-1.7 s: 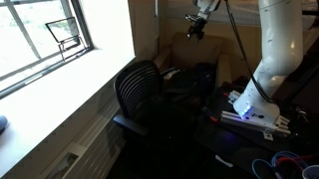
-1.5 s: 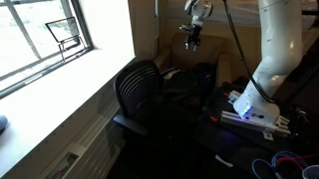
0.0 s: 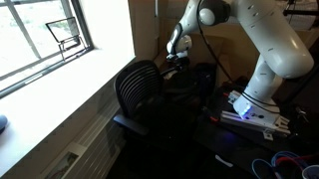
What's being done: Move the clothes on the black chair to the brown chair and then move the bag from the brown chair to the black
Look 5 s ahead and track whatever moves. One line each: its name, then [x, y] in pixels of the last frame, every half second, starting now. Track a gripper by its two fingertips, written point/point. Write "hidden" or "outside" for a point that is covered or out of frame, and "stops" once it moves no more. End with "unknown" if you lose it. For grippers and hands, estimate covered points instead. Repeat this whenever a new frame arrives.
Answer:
gripper: [182, 74]/[187, 69] [182, 77]/[187, 71] [181, 81]/[182, 75] [180, 82]/[180, 75] [181, 89]/[178, 83] [183, 90]/[179, 86] [183, 92]/[177, 88] [184, 93]/[178, 89] [187, 89]/[182, 84] [186, 87]/[180, 83] [194, 87]/[187, 83]

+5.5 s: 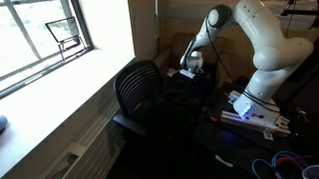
black shoulder bag: [184, 85] [184, 85] [184, 85] [185, 85] [185, 84] [187, 83] [189, 78] [190, 75] [190, 65] [191, 54] [197, 33]
gripper: [192, 89]/[185, 85] [192, 91]/[185, 88] [193, 91]/[186, 89] [190, 91]/[187, 90] [190, 87]/[189, 87] [197, 71]/[197, 70] [196, 51]/[195, 50] [193, 43]/[193, 42] [198, 12]/[198, 11] [197, 8]/[197, 7] outside

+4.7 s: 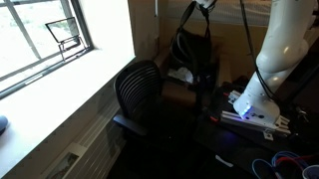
black shoulder bag: [191, 49] [201, 21] [193, 11] [169, 24] [160, 45] [153, 62] [151, 61] [146, 58] [144, 62] [148, 73] [148, 75]
gripper: outside outside outside outside outside outside outside outside outside [134, 17]/[133, 16] [135, 38]/[133, 38]

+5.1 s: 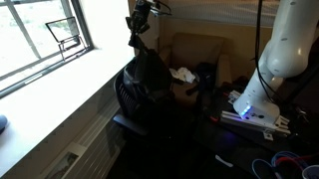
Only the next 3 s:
black shoulder bag: [148, 75] [146, 74] [145, 74] [146, 75] [148, 81] [154, 104] [154, 105]
gripper: [133, 40]/[132, 40] [120, 26]/[119, 25] [122, 25]/[117, 22] [119, 26]/[119, 26] [125, 33]/[120, 30] [149, 45]/[137, 42] [159, 45]/[146, 44]

